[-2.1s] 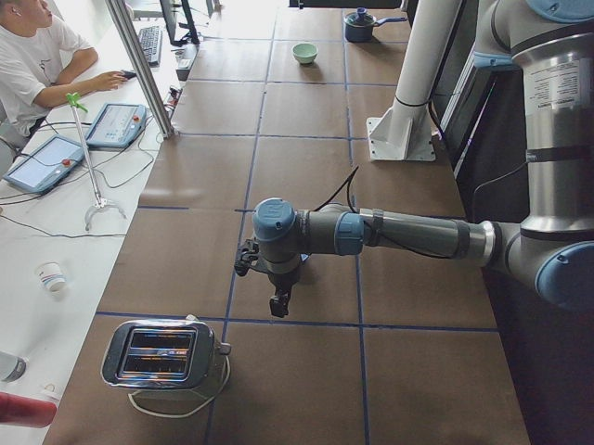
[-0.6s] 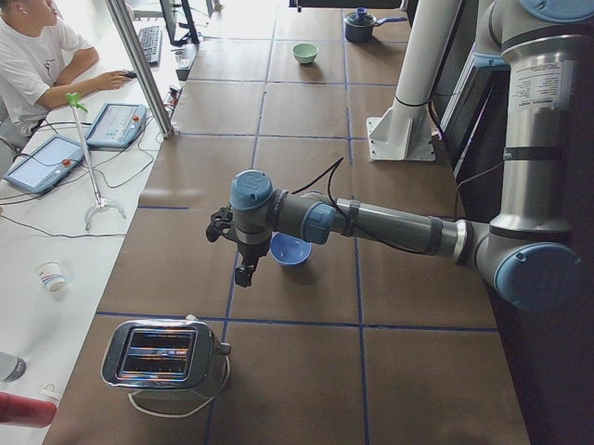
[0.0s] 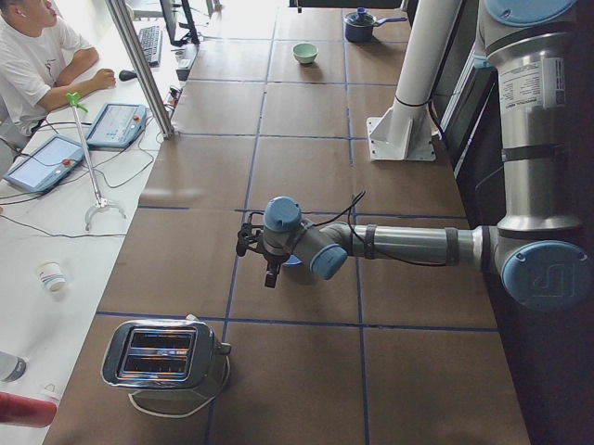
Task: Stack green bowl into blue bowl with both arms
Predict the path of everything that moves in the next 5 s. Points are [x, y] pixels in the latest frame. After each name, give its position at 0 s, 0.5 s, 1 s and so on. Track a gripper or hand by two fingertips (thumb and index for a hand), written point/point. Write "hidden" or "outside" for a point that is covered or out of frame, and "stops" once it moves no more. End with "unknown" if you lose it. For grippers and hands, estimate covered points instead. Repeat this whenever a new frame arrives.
blue bowl: [291, 249] [291, 249] [287, 241] [277, 214] [268, 188] [280, 165] [291, 142] [299, 127] [298, 131] stops
robot's left gripper: [272, 282]/[278, 255] [288, 280]/[291, 255] [290, 272]/[292, 258] [285, 248]/[285, 247] [271, 179]/[271, 178] [295, 141]/[294, 140] [302, 136]/[302, 135] [302, 139]/[302, 138] [296, 145]/[295, 139] [279, 167]/[282, 150] [253, 229]/[265, 207]

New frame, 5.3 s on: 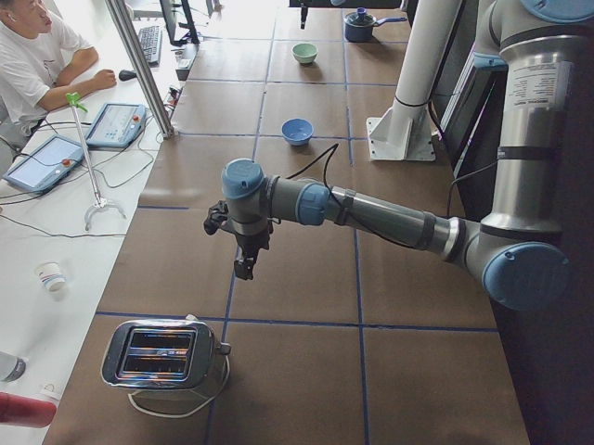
green bowl: [304, 53] [304, 53] [303, 53] [300, 54] [297, 57] [285, 77] [287, 96] [294, 114] [299, 129] stops
hand on the left: [52, 87]/[49, 95] [52, 87]/[49, 95] [52, 87]/[49, 95] [52, 87]/[49, 95] [52, 87]/[49, 95] [53, 87]/[50, 95] [53, 87]/[50, 95] [52, 87]/[49, 95] [52, 86]/[48, 93] [50, 79]/[44, 86] [42, 62]/[38, 63]
robot's left gripper: [251, 277]/[266, 250] [265, 305]/[278, 274] [266, 305]/[279, 274] [266, 305]/[279, 274] [268, 308]/[280, 277] [271, 308]/[280, 276] [269, 307]/[279, 275] [269, 306]/[278, 274] [268, 306]/[278, 274] [268, 306]/[277, 274] [271, 311]/[279, 279]
robot's right gripper: [303, 33]/[303, 27] [306, 45]/[306, 38] [307, 53]/[307, 49] [307, 54]/[307, 53] [297, 55]/[297, 55] [287, 70]/[288, 70] [296, 107]/[297, 106] [306, 120]/[307, 120] [306, 123]/[307, 123] [296, 119]/[302, 112] [270, 79]/[276, 70]

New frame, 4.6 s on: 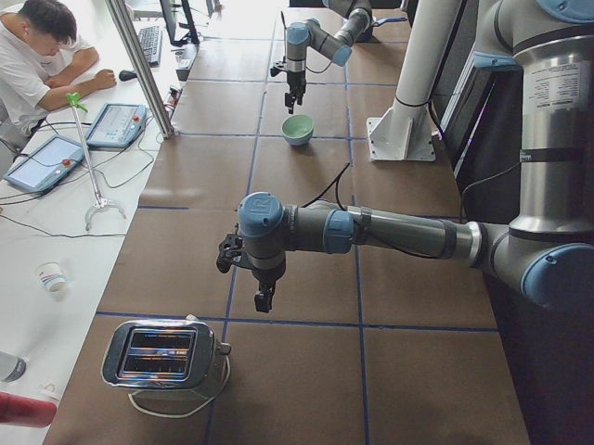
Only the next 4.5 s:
hand on the left: [49, 78]/[44, 84] [41, 58]/[37, 58] [33, 39]/[31, 32] stops
robot's left gripper: [269, 307]/[277, 275] [272, 311]/[279, 279] [272, 313]/[280, 280] [273, 317]/[280, 284] [280, 320]/[286, 288] stops
robot's right gripper: [291, 114]/[298, 107] [266, 70]/[272, 62] [274, 29]/[273, 21] [297, 10]/[295, 3] [304, 11]/[303, 4] stops

